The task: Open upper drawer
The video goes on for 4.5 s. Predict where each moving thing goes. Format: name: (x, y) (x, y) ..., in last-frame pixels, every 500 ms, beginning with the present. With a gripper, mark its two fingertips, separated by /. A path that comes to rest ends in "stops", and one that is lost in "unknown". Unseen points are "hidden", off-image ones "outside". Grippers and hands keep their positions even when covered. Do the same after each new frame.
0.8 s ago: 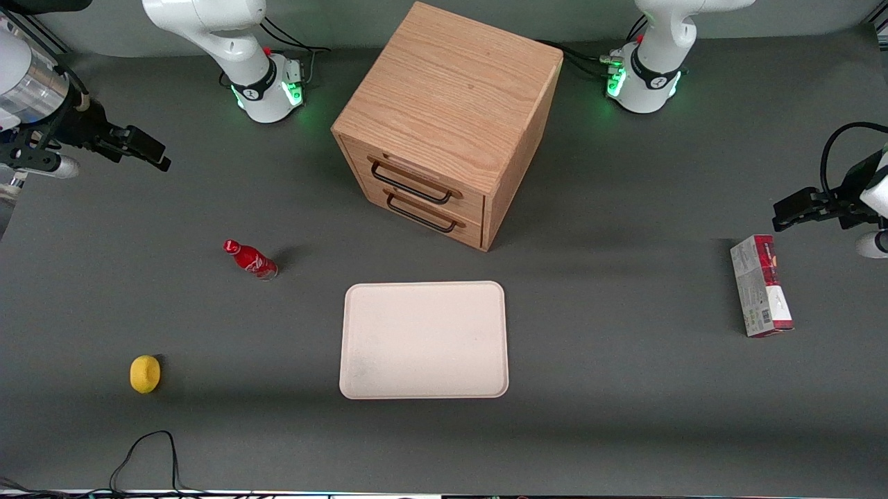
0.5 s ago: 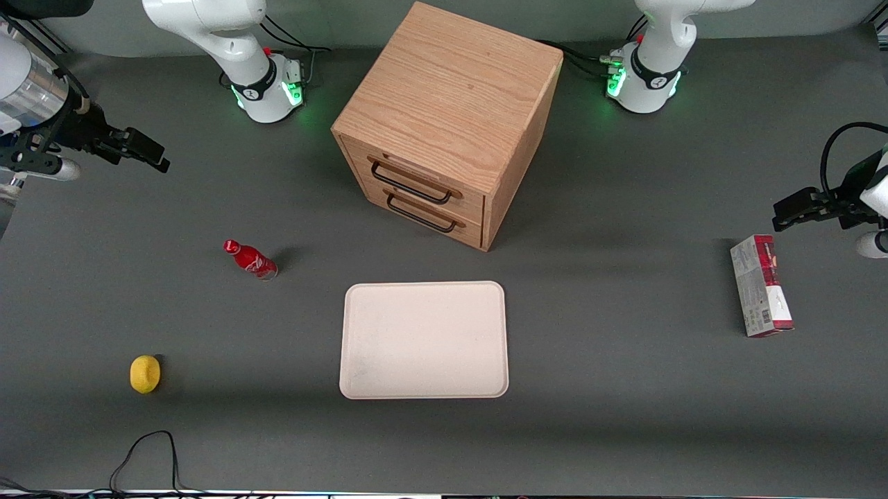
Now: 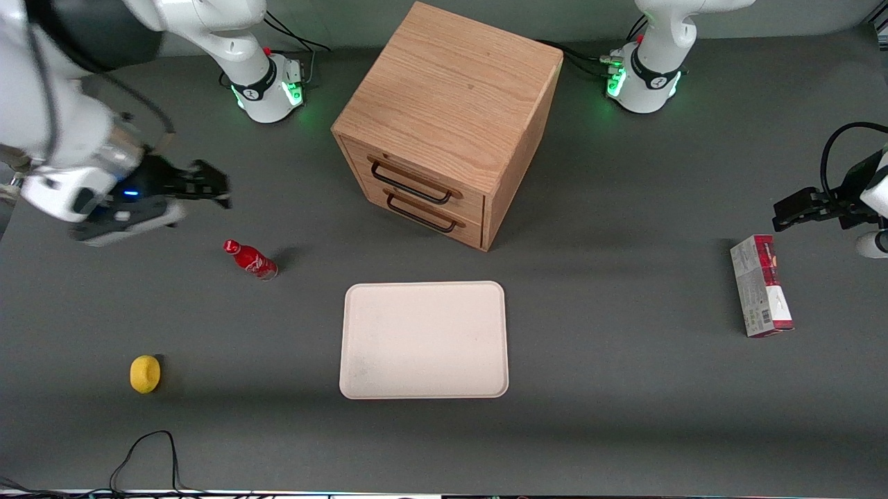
wooden upper drawer with black handle: (437, 136) (437, 136) (437, 136) (437, 136) (437, 136) (433, 143) (414, 177) (398, 206) (386, 227) (384, 232)
left gripper: (229, 205)/(225, 180) (353, 133)/(336, 111) (391, 166)/(369, 145) (407, 178)/(389, 159) (420, 188)/(407, 171) (415, 197)/(404, 181) (386, 233)/(373, 220) (353, 260)/(341, 247) (302, 273)/(292, 259) (213, 264)/(211, 246)

